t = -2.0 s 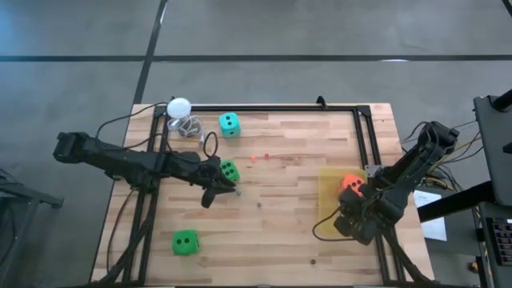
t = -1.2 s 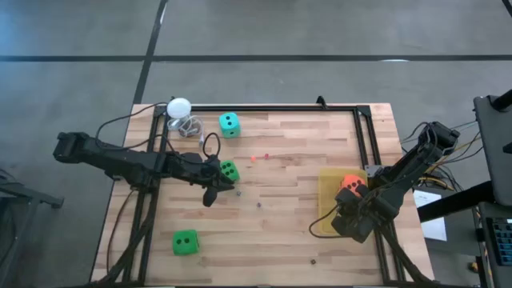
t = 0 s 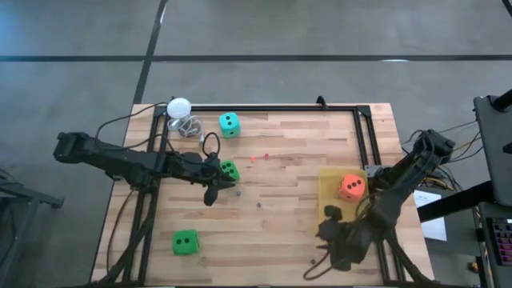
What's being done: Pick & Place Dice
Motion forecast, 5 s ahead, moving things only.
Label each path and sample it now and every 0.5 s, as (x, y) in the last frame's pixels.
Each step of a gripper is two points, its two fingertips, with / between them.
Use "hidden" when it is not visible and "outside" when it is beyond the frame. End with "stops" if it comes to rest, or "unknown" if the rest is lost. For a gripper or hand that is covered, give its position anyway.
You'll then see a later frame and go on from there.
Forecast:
robot's right gripper: (318, 248)/(317, 239) (314, 262)/(313, 250) (317, 268)/(315, 255) (315, 268)/(313, 256) (314, 268)/(312, 256) (314, 266)/(312, 260) (313, 264)/(313, 262) (311, 262)/(310, 260) (311, 251)/(310, 248) (332, 222)/(333, 220) (340, 212)/(342, 211)

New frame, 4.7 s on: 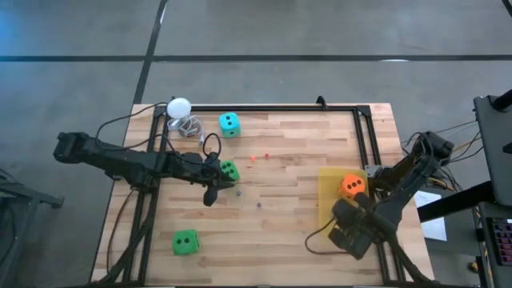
robot's right gripper: (337, 217)/(338, 216) (340, 210)/(341, 209) (338, 209)/(339, 208) (337, 211)/(339, 208) (334, 215)/(340, 207) (331, 219)/(337, 209) (327, 216)/(334, 206) (316, 208)/(322, 197) (315, 209)/(322, 198) (308, 212)/(314, 201) (308, 212)/(313, 201)

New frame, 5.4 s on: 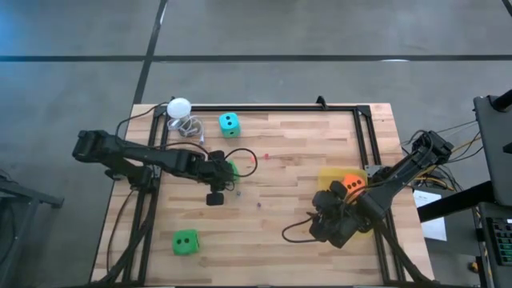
robot's left gripper: (229, 179)/(229, 184) (227, 179)/(227, 184) (226, 179)/(226, 184) (225, 178)/(224, 183) (237, 187)/(236, 192) (239, 189)/(237, 193) (238, 190)/(236, 195) (241, 188)/(239, 192) (240, 190)/(238, 194) stops

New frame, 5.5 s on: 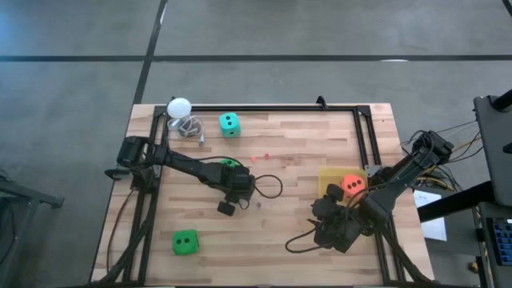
large green die: (229, 170) (229, 170) hidden hidden (202, 174) stops

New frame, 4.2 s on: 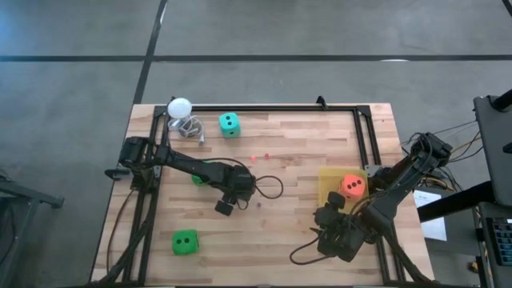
robot's left gripper: (239, 191)/(236, 198) (240, 193)/(237, 199) (239, 194)/(237, 199) (239, 196)/(239, 198) (259, 192)/(259, 194) (266, 196)/(266, 198) (265, 202)/(264, 204) (265, 203)/(264, 205) (264, 203)/(263, 205) (264, 203)/(263, 205) (267, 200)/(262, 207)
robot's right gripper: (311, 228)/(314, 215) (311, 228)/(314, 215) (311, 228)/(314, 215) (307, 224)/(310, 211) (302, 214)/(305, 201) (283, 220)/(284, 208) (262, 213)/(265, 202) (259, 206)/(262, 195) (258, 203)/(260, 198) stops

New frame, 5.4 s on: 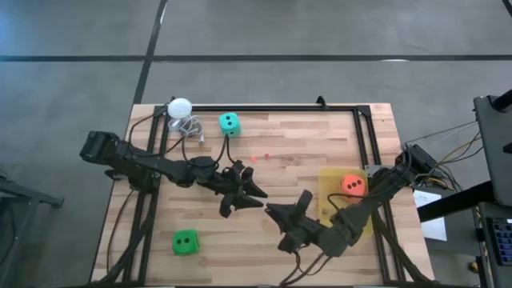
small blue die: (266, 206) (289, 198) hidden hidden hidden hidden hidden hidden hidden hidden hidden
robot's left gripper: (267, 198)/(263, 206) (262, 200)/(259, 209) (255, 200)/(254, 209) (253, 197)/(253, 206) (257, 200)/(257, 209) (256, 201)/(256, 209) (255, 201)/(256, 209) (256, 200)/(255, 209) (257, 200)/(257, 210) stops
robot's right gripper: (265, 205)/(266, 203) (288, 199)/(289, 197) (322, 197)/(323, 195) (337, 205)/(338, 203) (338, 210)/(338, 208) (337, 211)/(338, 209) (333, 214)/(336, 208) (329, 217)/(332, 209) (327, 215)/(329, 208) stops

